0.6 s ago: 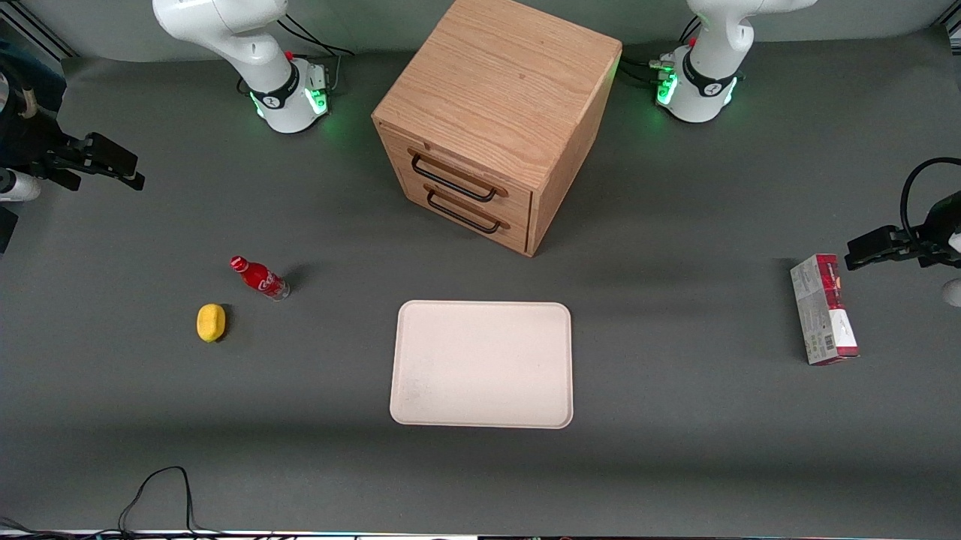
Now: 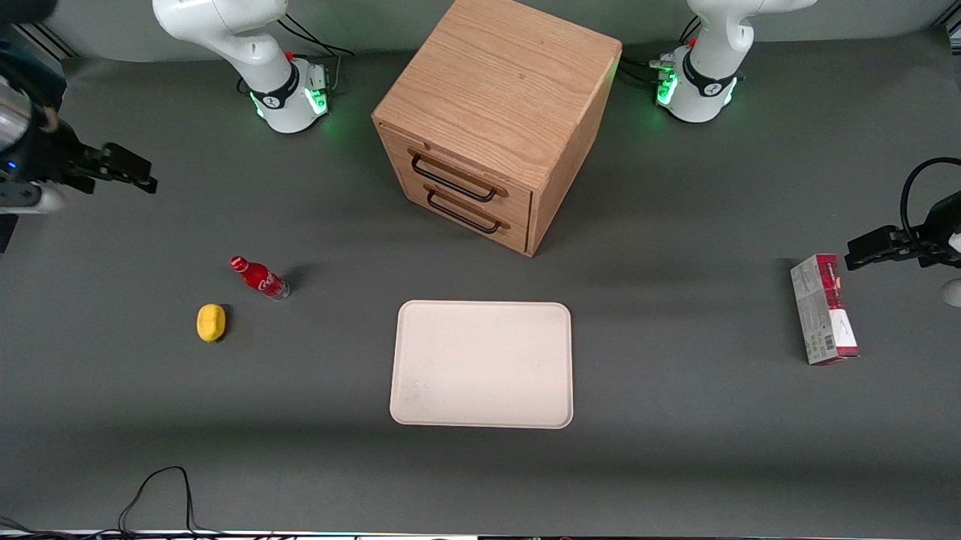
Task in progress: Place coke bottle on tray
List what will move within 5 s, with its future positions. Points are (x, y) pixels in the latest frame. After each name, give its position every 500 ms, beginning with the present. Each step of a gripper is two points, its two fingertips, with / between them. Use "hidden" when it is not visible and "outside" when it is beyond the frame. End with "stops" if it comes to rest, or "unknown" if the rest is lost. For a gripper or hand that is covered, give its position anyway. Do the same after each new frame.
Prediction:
red coke bottle: (261, 279) (261, 279) (261, 279) (261, 279) (252, 284) (275, 303) (324, 332) (374, 362) (393, 380) (402, 395) (405, 401)
left gripper: (155, 191)/(150, 170) (183, 217)/(183, 199) (212, 244)/(215, 228) (241, 271)/(248, 257) (232, 278)/(240, 265) (256, 298)/(263, 285) (310, 330)/(316, 315) (364, 362)/(369, 345) (387, 381)/(391, 364) (399, 396)/(402, 380) (408, 399)/(413, 372)

